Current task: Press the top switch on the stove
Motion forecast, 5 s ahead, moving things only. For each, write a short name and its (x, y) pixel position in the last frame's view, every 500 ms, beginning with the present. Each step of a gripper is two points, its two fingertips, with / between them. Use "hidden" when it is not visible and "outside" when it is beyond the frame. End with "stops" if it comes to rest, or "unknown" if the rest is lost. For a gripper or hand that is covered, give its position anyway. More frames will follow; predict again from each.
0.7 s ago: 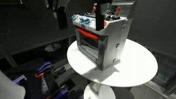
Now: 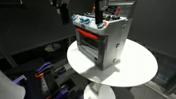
black robot gripper: (67, 24)/(99, 24) (78, 19)/(106, 17) (90, 13)/(114, 9) (101, 9)/(121, 4) (107, 8)/(126, 5) (112, 9)/(128, 7) (115, 9)/(130, 7) (117, 9)/(132, 7) (118, 9)/(133, 7) (118, 8)/(133, 5) (116, 6)/(133, 2)

